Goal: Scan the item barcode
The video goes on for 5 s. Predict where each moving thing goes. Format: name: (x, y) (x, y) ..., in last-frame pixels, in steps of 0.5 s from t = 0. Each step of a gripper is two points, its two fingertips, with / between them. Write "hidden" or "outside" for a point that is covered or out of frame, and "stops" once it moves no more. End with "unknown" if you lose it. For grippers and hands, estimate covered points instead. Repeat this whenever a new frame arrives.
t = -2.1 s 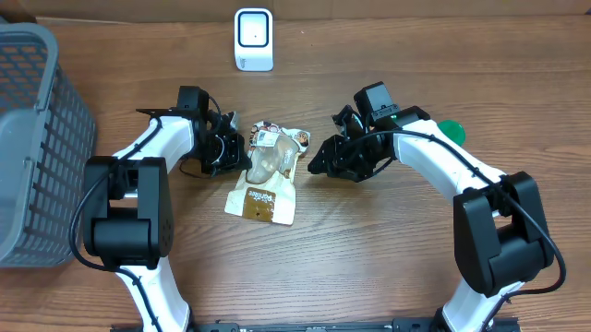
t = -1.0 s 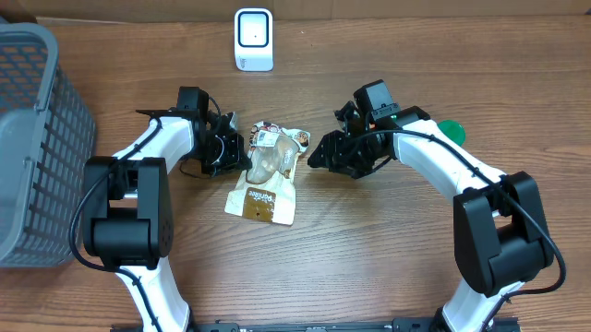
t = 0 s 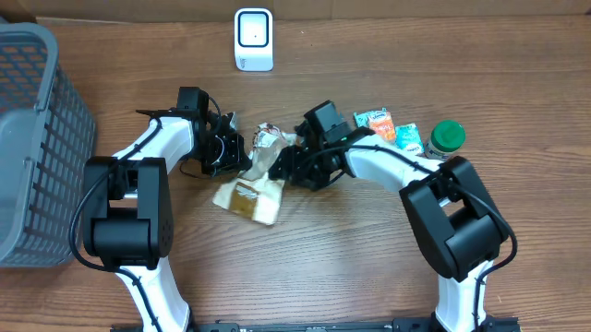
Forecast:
beige and brown snack pouch: (260, 173) (256, 179) (259, 182) (257, 182) (253, 182) (260, 180) (270, 175) (269, 175) (265, 176) (283, 168) (293, 166)
robot's left gripper: (251, 167)/(251, 167) (251, 167)/(251, 167) (251, 167)/(251, 167) (251, 167)/(251, 167) (251, 167)/(251, 167) (250, 175)/(251, 175) (251, 187)/(251, 187) (251, 186)/(251, 186) (247, 184)/(248, 184) (186, 120)/(186, 120) (129, 128)/(159, 120)
robot's right gripper: (271, 177)/(291, 183) (271, 182)/(291, 190) (288, 175)/(306, 185) (274, 175)/(297, 184) (260, 187)/(278, 193) (270, 184)/(282, 188) (276, 168)/(293, 173) (274, 172)/(290, 177) (276, 178)/(277, 178) (292, 170)/(292, 170) (299, 162)/(299, 162)

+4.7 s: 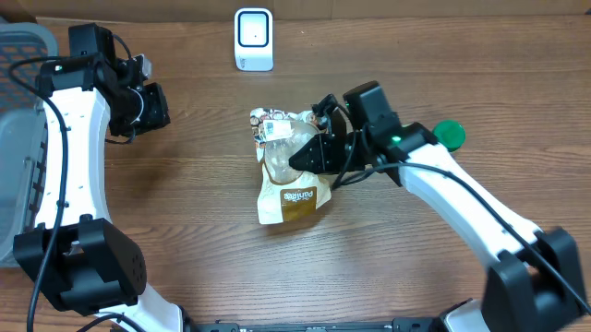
beige and brown snack pouch: (291, 164) (295, 167) (303, 169) (319, 125) (333, 49) (326, 8) (295, 14) (290, 17) (309, 32) (333, 52) (356, 84)
robot's left gripper: (163, 123)/(168, 121) (110, 129)/(159, 118) (107, 129)/(155, 118) (106, 129)/(155, 118) (89, 120)/(140, 111) stops
robot's right gripper: (295, 163)/(295, 163) (301, 166)/(301, 166) (307, 166)/(307, 166) (322, 128)/(322, 128) (340, 43)/(340, 43) outside (287, 16)/(287, 16) (292, 18)/(292, 18) (289, 22)/(289, 22) (302, 14)/(302, 14) (372, 91)/(372, 91)

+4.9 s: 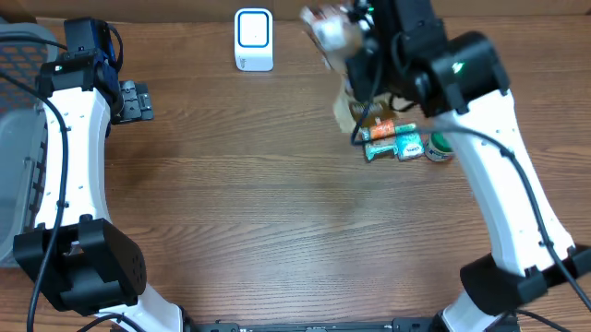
beige and brown snack pouch: (353, 68) (369, 136) (370, 158) (356, 161) stops
robot's right gripper: (365, 74)/(365, 74) (363, 132)/(363, 132) (371, 144)/(386, 143) (369, 129)/(392, 128) (366, 114)/(410, 113) (382, 97)/(438, 95) (462, 130)/(533, 129) (478, 136)/(551, 136) (511, 109)/(588, 124) (469, 129)/(534, 129) (432, 170)/(485, 166)

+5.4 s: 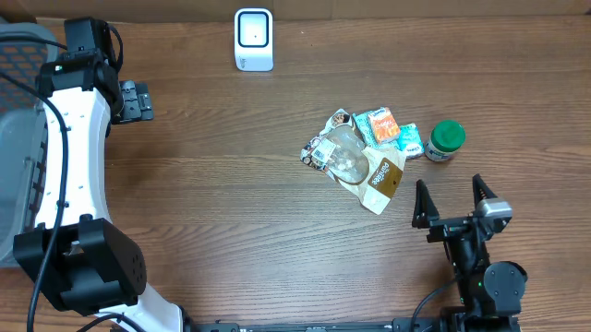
robot's left gripper: (87, 120)/(138, 111) (87, 120)/(138, 111) (87, 120)/(138, 111) (87, 120)/(138, 111) (94, 109)/(148, 102) (106, 100)/(167, 94) (141, 141)/(199, 147) (155, 184)/(207, 191) (155, 191)/(207, 198) stops
robot's right gripper: (422, 183)/(472, 177) (413, 190)/(460, 182) stops

